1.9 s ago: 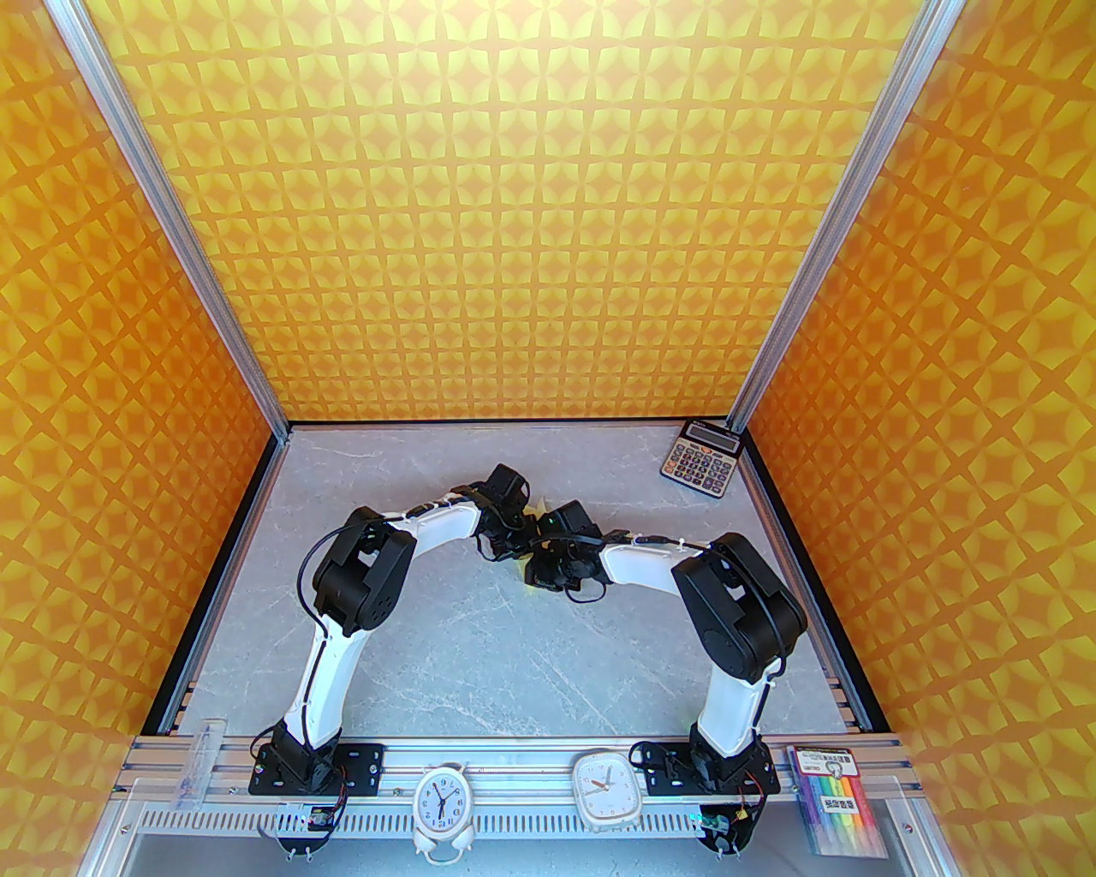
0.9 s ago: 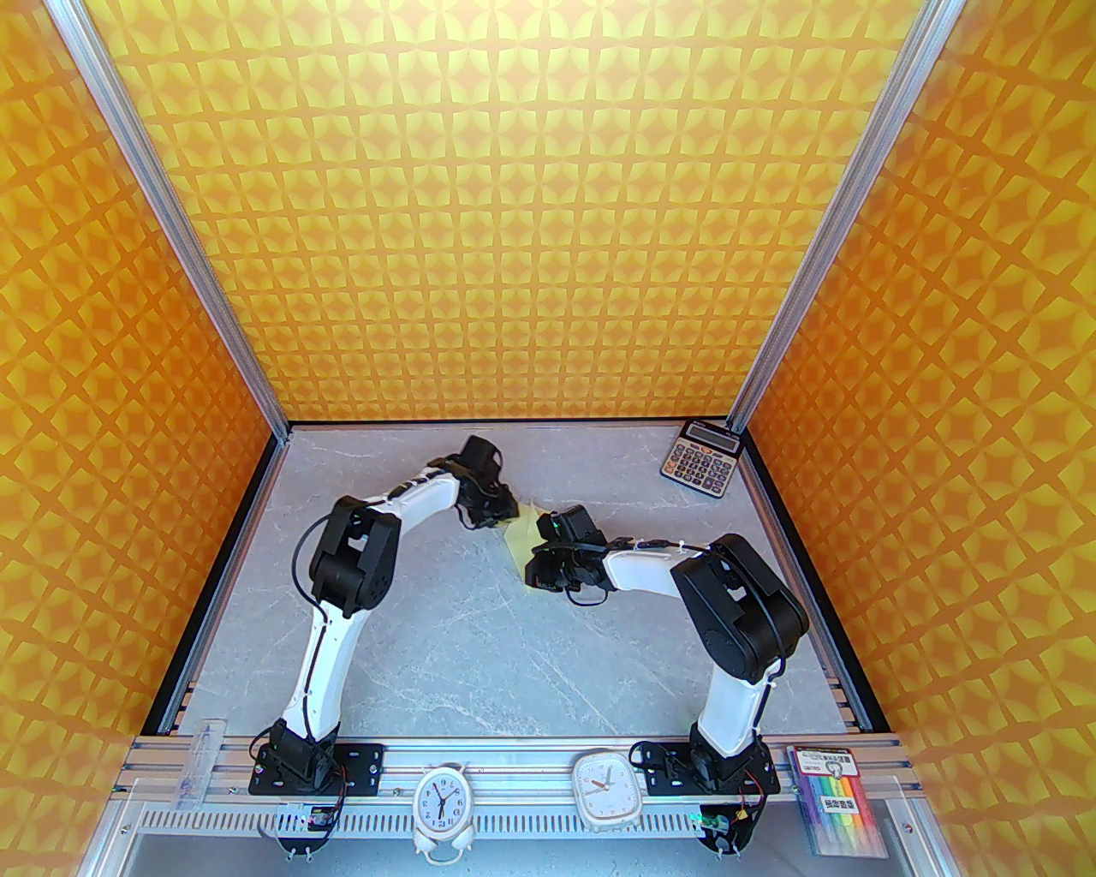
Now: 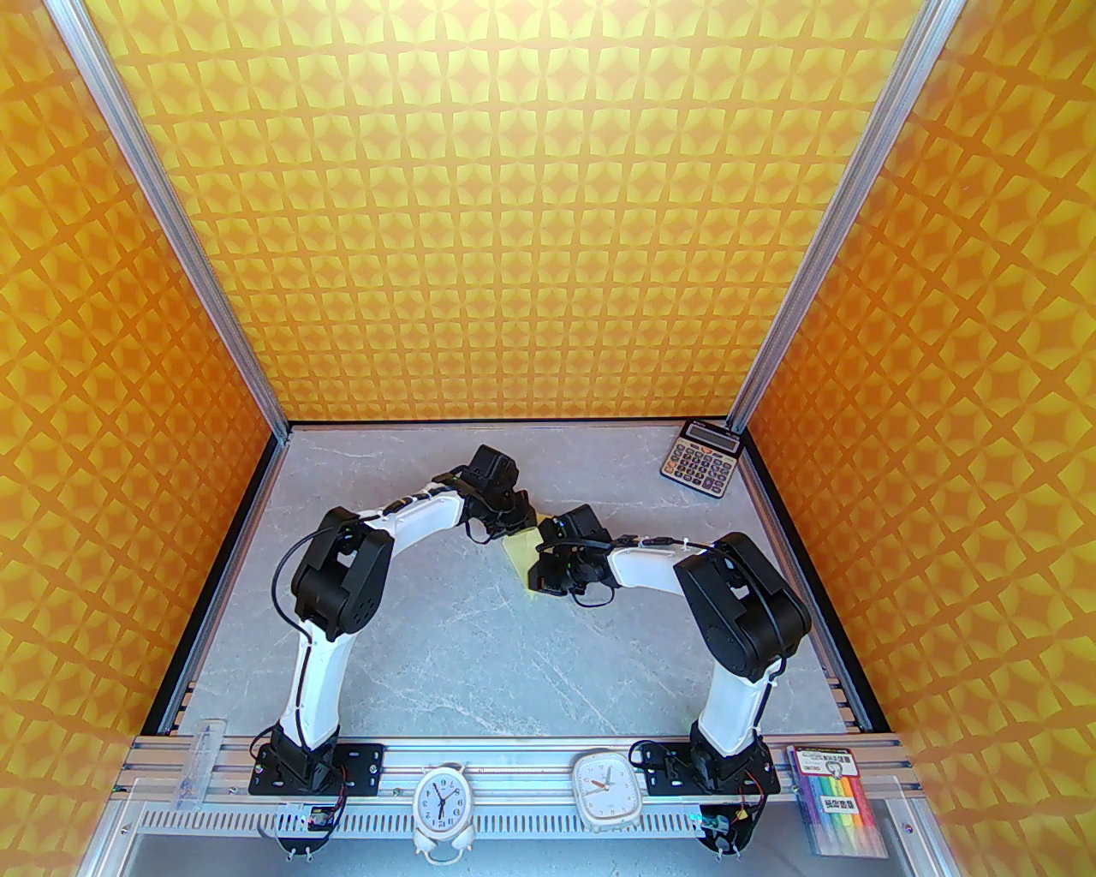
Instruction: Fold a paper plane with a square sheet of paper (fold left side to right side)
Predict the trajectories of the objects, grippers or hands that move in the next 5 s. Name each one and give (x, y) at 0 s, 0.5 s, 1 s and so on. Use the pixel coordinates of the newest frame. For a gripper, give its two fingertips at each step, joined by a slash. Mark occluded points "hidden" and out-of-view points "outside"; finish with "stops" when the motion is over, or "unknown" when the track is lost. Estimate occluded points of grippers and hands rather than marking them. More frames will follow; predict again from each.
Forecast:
left gripper: (519, 533)/(526, 528) (520, 543)/(527, 538) (521, 545)/(528, 540) (521, 545)/(528, 540) (521, 545)/(528, 540) (521, 545)/(528, 540) (520, 545)/(527, 540) (519, 546)/(526, 541) (521, 536)/(528, 531) (516, 514)/(522, 508) (495, 502)/(501, 497)

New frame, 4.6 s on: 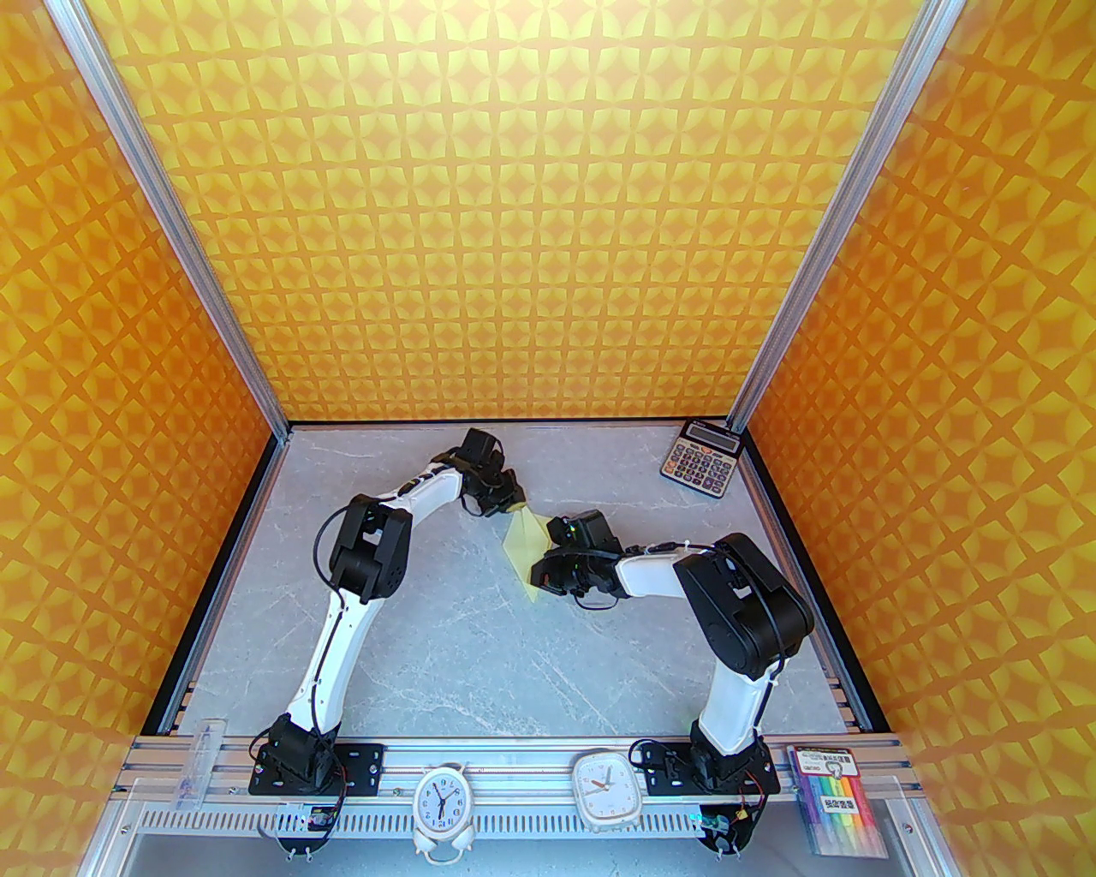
yellow folded paper: (531, 548) (531, 553) (531, 553) (531, 553) (531, 553) (533, 552) (533, 551) (525, 550) (509, 551) (493, 551) (494, 555)
left gripper: (514, 509)/(521, 504) (490, 500)/(497, 495) (477, 542)/(484, 535) (496, 572)/(503, 565) (501, 573)/(509, 565) (506, 570)/(513, 563) (511, 569)/(518, 563) (517, 569)/(524, 562) (522, 564)/(527, 558) stops
right gripper: (545, 586)/(543, 577) (545, 588)/(543, 579) (546, 569)/(545, 556) (553, 569)/(551, 535) (553, 559)/(552, 526) (554, 564)/(554, 529) (554, 566)/(554, 532) (562, 562)/(562, 533) (586, 553)/(586, 531) (609, 545)/(609, 529) (615, 545)/(615, 531)

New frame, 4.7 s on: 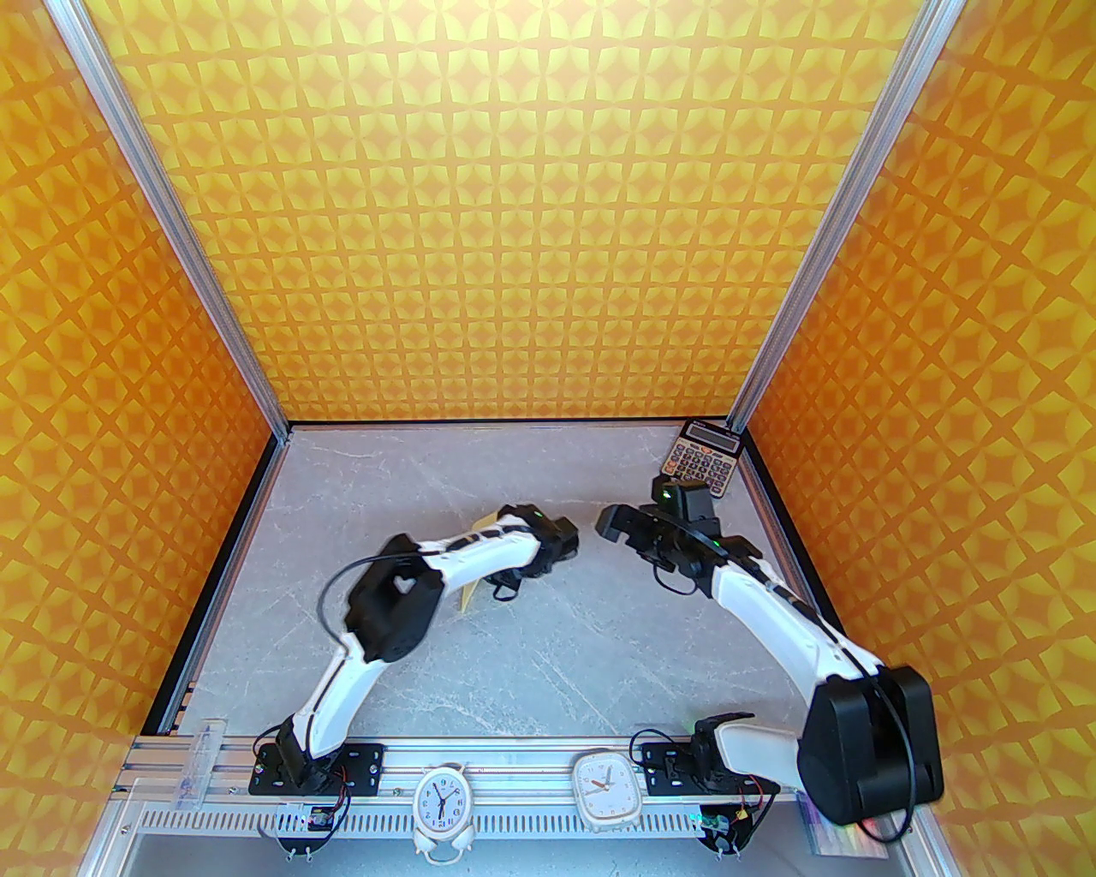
yellow folded paper: (486, 552) (498, 558) (511, 564) (515, 567) (515, 567) (516, 565) (517, 565) (517, 566) (517, 566) (513, 563) (508, 564)
left gripper: (529, 558)/(533, 552) (526, 564)/(530, 557) (523, 570)/(528, 563) (506, 586)/(511, 579) (507, 591)/(512, 584) (502, 584)/(507, 577) (501, 585)/(506, 578) (501, 587)/(507, 580) (503, 588)/(508, 581) (499, 584)/(504, 577) (491, 581)/(497, 574)
right gripper: (618, 541)/(618, 528) (613, 548)/(613, 534) (607, 554)/(607, 540) (576, 570)/(576, 554) (565, 577)/(565, 561) (557, 587)/(555, 573) (548, 583)/(547, 567) (540, 575)/(540, 558) (534, 566)/(534, 549) (529, 563)/(529, 547) (524, 564)/(524, 549)

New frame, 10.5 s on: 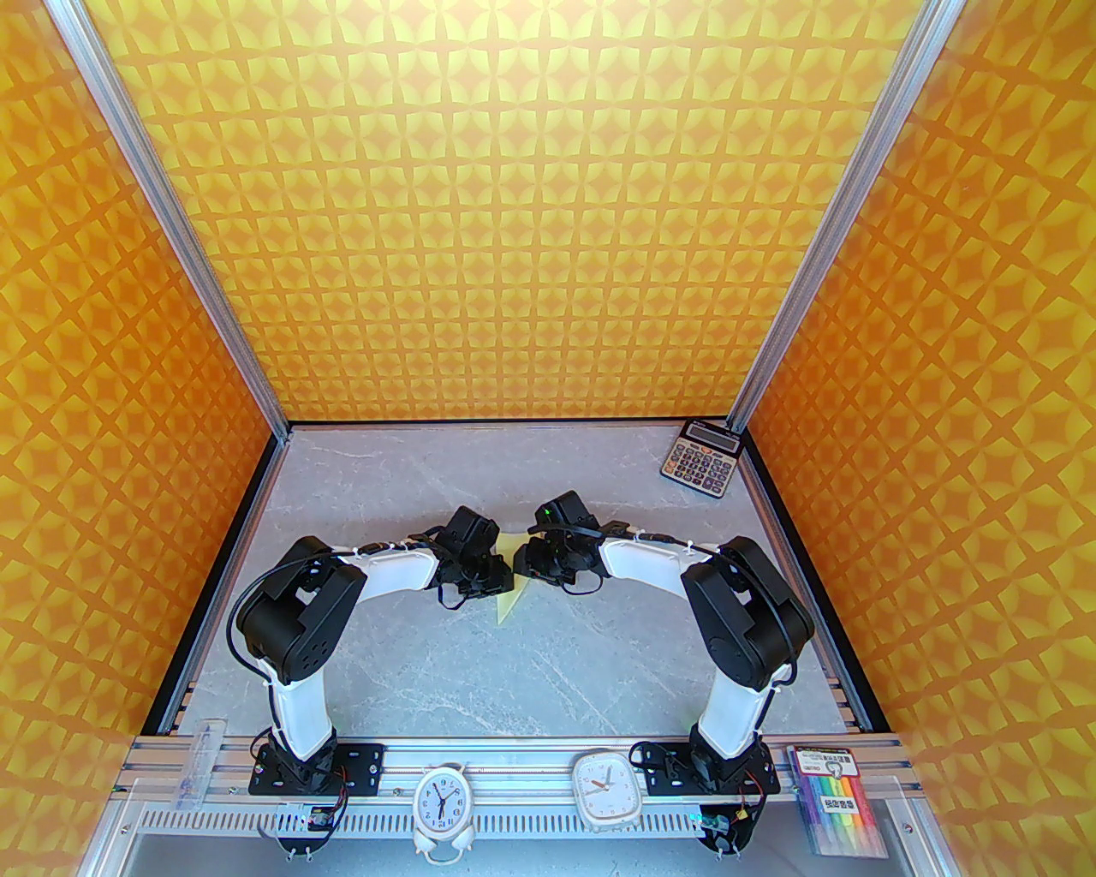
left gripper: (497, 591)/(502, 584) (497, 591)/(502, 584) (498, 591)/(504, 584) (500, 591)/(505, 584) (500, 589)/(505, 582) (500, 589)/(505, 582) (499, 590)/(503, 580) (497, 591)/(501, 578) (494, 591)/(498, 568) (490, 590)/(495, 553) (490, 589)/(495, 552)
right gripper: (526, 574)/(526, 562) (528, 584)/(528, 572) (539, 592)/(539, 580) (545, 595)/(545, 583) (532, 586)/(532, 574) (531, 586)/(531, 574) (532, 586)/(532, 574) (532, 586)/(532, 574) (530, 584)/(530, 572) stops

